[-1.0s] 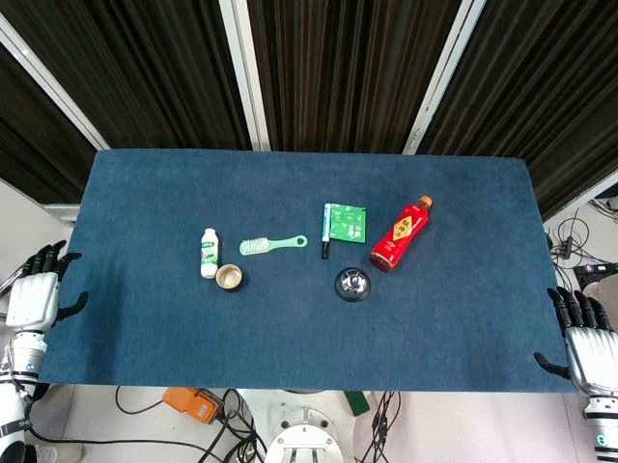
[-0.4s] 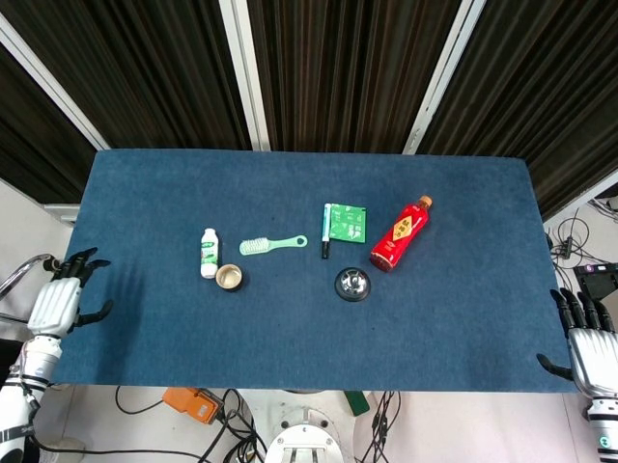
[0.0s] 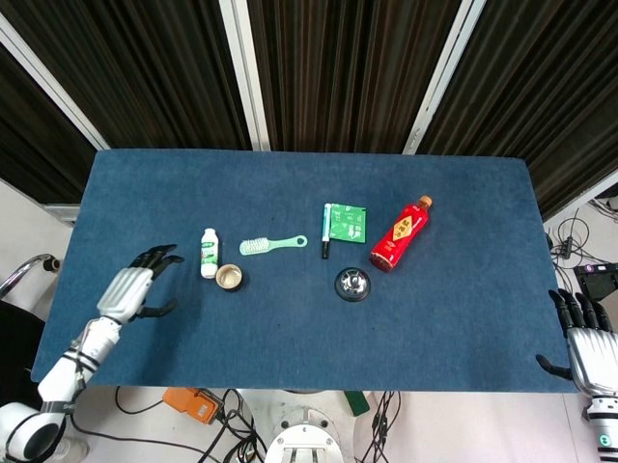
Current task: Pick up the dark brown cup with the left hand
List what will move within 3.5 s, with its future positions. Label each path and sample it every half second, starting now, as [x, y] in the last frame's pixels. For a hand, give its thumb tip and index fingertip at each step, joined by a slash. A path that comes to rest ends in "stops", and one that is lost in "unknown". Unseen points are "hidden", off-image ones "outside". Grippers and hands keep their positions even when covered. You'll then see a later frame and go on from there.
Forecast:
dark brown cup: [230, 278] [230, 278] [230, 278] [230, 278] [230, 278] [228, 280] [227, 274] [231, 258]
left robot hand: [176, 301]/[183, 259] [224, 299]/[236, 256] [237, 299]/[248, 259] [237, 302]/[246, 264] [236, 299]/[243, 262] [235, 296]/[241, 270] [234, 290]/[241, 264] [238, 275]/[245, 246]

